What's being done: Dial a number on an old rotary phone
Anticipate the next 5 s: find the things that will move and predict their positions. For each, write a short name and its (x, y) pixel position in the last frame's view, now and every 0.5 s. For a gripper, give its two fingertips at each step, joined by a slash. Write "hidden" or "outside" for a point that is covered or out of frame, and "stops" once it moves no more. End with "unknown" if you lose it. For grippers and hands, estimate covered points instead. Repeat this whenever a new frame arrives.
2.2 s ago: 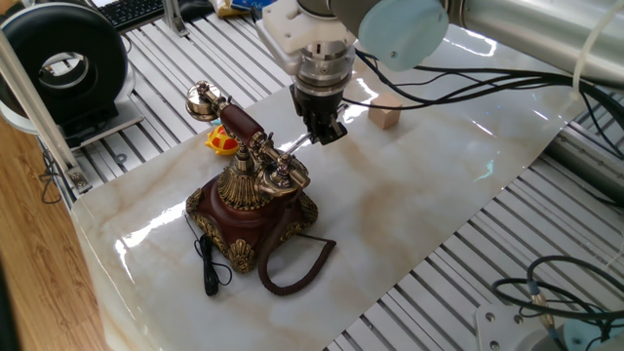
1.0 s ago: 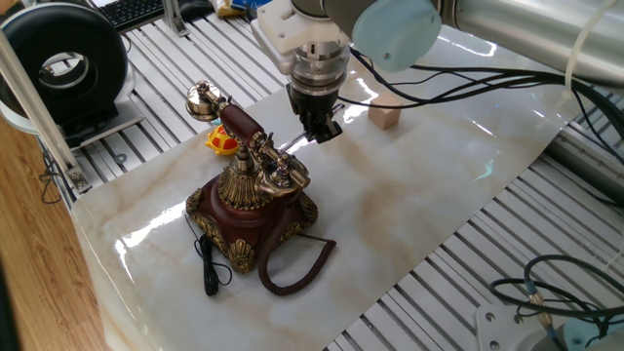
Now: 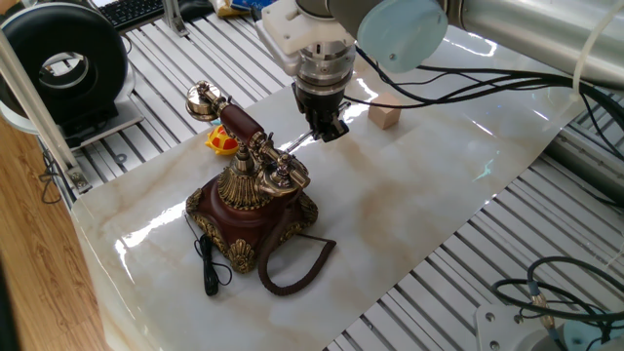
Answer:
black and clear pen: (318, 129) (318, 128) (315, 130) (313, 132) (313, 135) (315, 136) (312, 135) (306, 132) (301, 133) (296, 131) (299, 124)
gripper: (317, 136)/(317, 136) (318, 134)/(318, 134) (314, 137)/(313, 137) (311, 140)/(311, 139) (312, 141)/(312, 141) (313, 142)/(313, 141) (312, 141)/(311, 141) (306, 138)/(306, 138) (301, 137)/(301, 137) (299, 135)/(299, 134) (303, 129)/(303, 129)

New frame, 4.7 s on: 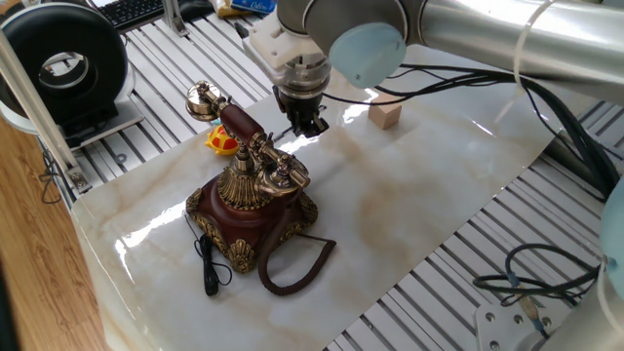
black and clear pen: (293, 129) (302, 121) (311, 118) (320, 114) (330, 111) (326, 111) (322, 110) (319, 111) stops
gripper: (299, 133)/(298, 133) (310, 127)/(310, 127) (323, 123)/(322, 123) (327, 120)/(327, 120) (331, 120)/(331, 119) (326, 121)/(326, 120) (325, 118)/(324, 118) (321, 120)/(321, 120) (318, 120)/(318, 120) (317, 124)/(317, 123) (318, 119)/(317, 118)

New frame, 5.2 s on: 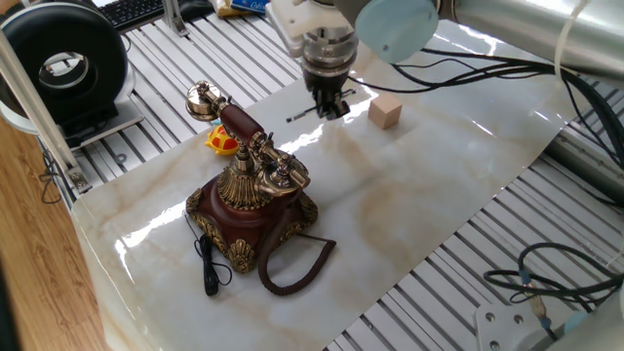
black and clear pen: (321, 105) (331, 94) (336, 91) (342, 90) (354, 88) (358, 95) (359, 98) (360, 103) (362, 108) (362, 113) (363, 115)
gripper: (323, 115)/(322, 114) (333, 101)/(333, 100) (338, 99)/(338, 98) (343, 98)/(343, 97) (356, 96)/(356, 96) (359, 102)/(358, 101) (359, 108)/(358, 108) (361, 113)/(361, 112) (363, 116)/(362, 114) (367, 122)/(358, 108) (368, 119)/(359, 104)

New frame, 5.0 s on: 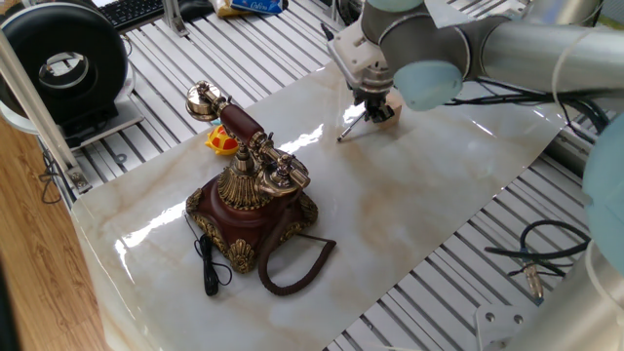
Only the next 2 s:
gripper: (369, 118)/(359, 104) (361, 104)/(355, 94) (348, 91)/(348, 90) (346, 89)/(346, 89) (329, 103)/(329, 102)

